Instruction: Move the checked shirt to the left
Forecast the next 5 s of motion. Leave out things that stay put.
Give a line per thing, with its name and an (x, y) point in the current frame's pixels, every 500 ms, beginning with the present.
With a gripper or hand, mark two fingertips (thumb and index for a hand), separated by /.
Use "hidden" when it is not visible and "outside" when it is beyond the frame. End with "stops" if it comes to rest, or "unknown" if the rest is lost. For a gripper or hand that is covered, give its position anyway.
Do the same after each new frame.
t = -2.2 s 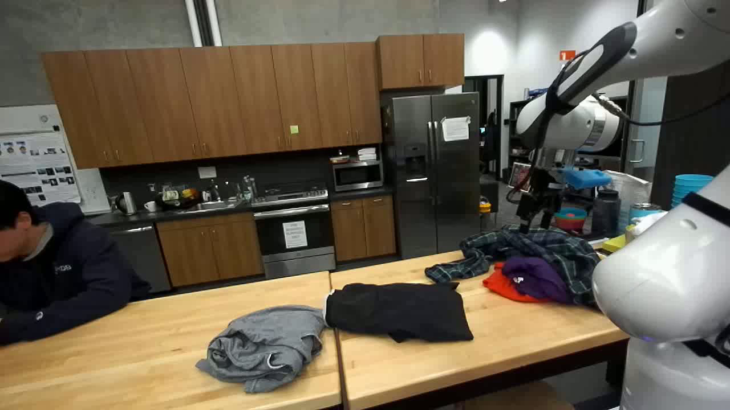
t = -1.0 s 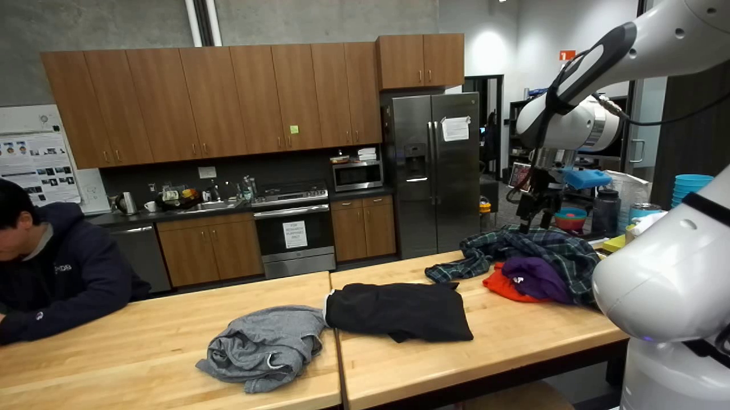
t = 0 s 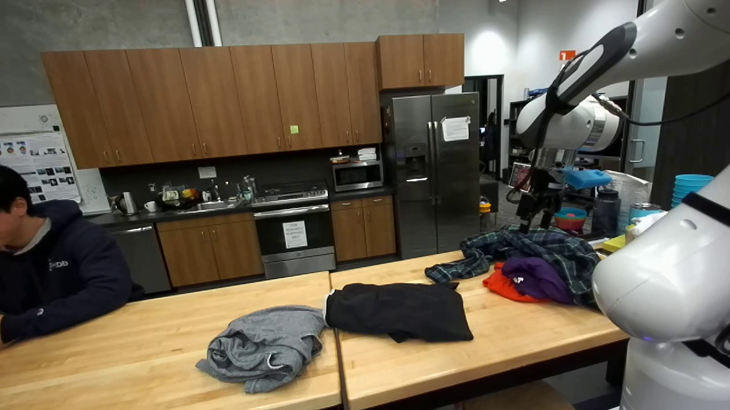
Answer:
human hand on the left: outside (2, 316)/(0, 329) (42, 303)/(46, 317) (153, 236)/(168, 245) (241, 211)/(252, 214) (314, 191)/(320, 194) (382, 177)/(387, 180) (447, 170)/(452, 174) outside outside outside

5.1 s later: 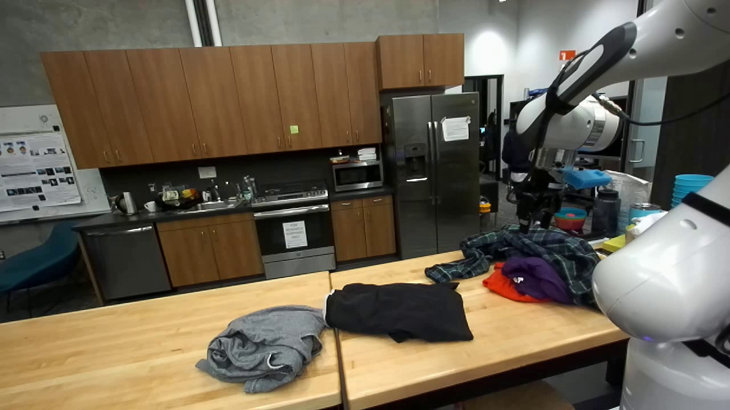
human hand on the left: outside outside outside (163, 296)/(159, 307) (325, 254)/(322, 263) (427, 225)/(426, 232) (492, 204)/(493, 211) (557, 183)/(560, 188) (547, 171)/(549, 176) (533, 161)/(534, 165) outside
human hand on the right: outside outside (63, 270)/(71, 272) (193, 246)/(200, 249) (291, 239)/(291, 244) outside outside outside outside outside outside
gripper: (542, 230)/(523, 235) (542, 230)/(523, 235) (542, 230)/(523, 235) (542, 230)/(523, 235) (543, 229)/(524, 234) (537, 194)/(519, 201) (515, 172)/(500, 181) (500, 188)/(488, 195) (491, 204)/(479, 209) (472, 229)/(461, 235) (472, 228)/(462, 234)

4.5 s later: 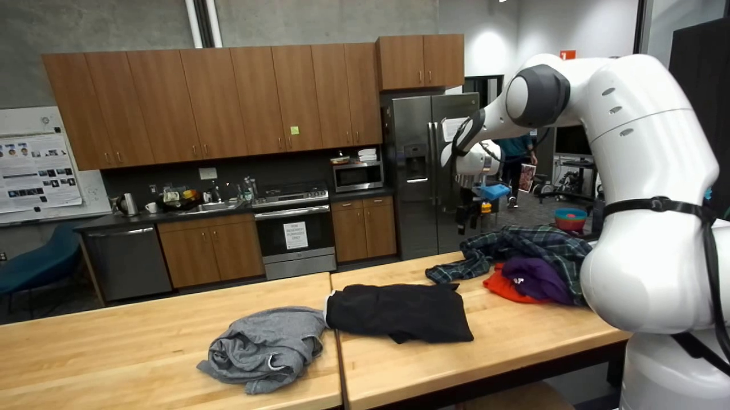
green checked shirt: (529, 255) (529, 255) (529, 255) (529, 255) (529, 255) (527, 256) (527, 256) (526, 256) (521, 254) (497, 251) (449, 255)
purple garment: (545, 279) (545, 279) (545, 279) (545, 279) (545, 279) (545, 279) (545, 279) (544, 278) (537, 274) stops
gripper: (473, 228)/(462, 234) (472, 228)/(462, 234) (472, 230)/(461, 236) (493, 233)/(481, 242) (537, 236)/(519, 247) (558, 251)/(532, 258) (558, 249)/(542, 253) (538, 248)/(537, 248) (522, 238)/(521, 238) (476, 207)/(475, 208) (417, 216)/(416, 217)

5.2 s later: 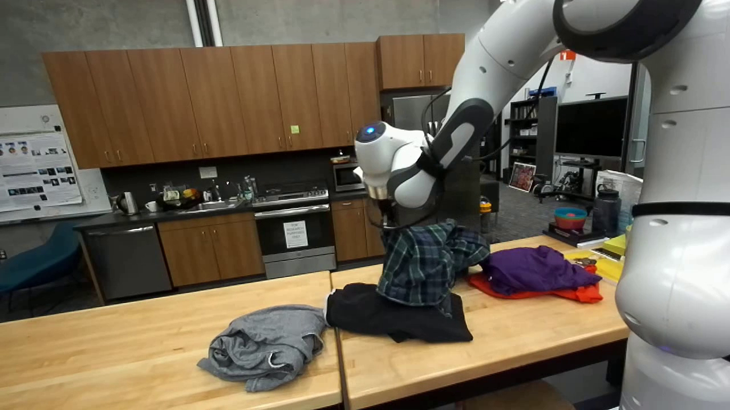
green checked shirt: (429, 261) (354, 284) (310, 269) (298, 266) (292, 283) (288, 294) stops
gripper: (391, 227)/(391, 227) (319, 236)/(320, 237) (270, 213)/(271, 214) (254, 210)/(254, 211) (234, 259)/(237, 262) (262, 223)/(270, 238) (326, 202)/(327, 219) (388, 211)/(385, 223) (413, 211)/(412, 223) stops

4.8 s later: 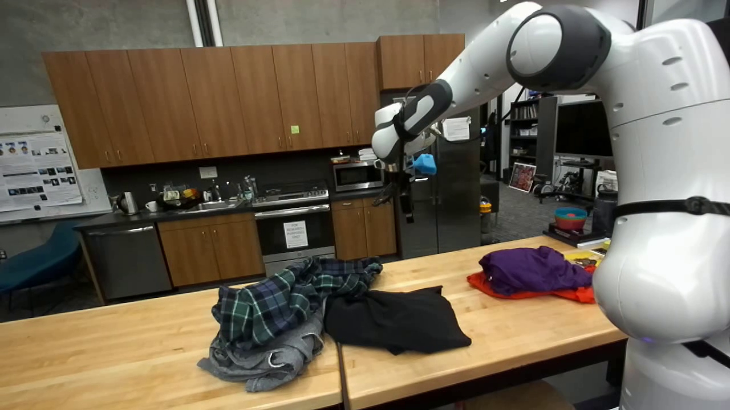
gripper: (411, 211)/(411, 223) (411, 211)/(411, 223) (411, 211)/(411, 223) (409, 213)/(409, 226) (390, 208)/(387, 222) (372, 224)/(370, 237) (364, 240)/(367, 252) (366, 255)/(371, 265) (371, 260)/(377, 271) (372, 266)/(376, 275) (372, 267)/(373, 270)

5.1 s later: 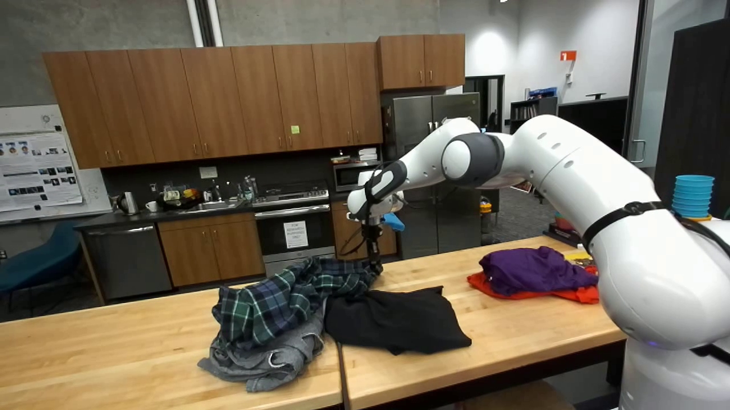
green checked shirt: (287, 296) (287, 295) (289, 290) (288, 284) (282, 281) (277, 281) (271, 281) (269, 289) (269, 302) (269, 309) (269, 309)
human hand on the left: outside outside outside outside outside outside outside outside outside (13, 196)/(23, 195) (107, 182)/(118, 180)
gripper: (372, 267)/(373, 269) (371, 259)/(371, 259) (349, 219)/(349, 219) (312, 194)/(313, 194) (280, 182)/(281, 182) (244, 189)/(245, 189) (225, 198)/(225, 198) (201, 198)/(208, 202) (231, 175)/(250, 185) (287, 159)/(303, 169) (319, 170)/(332, 177)

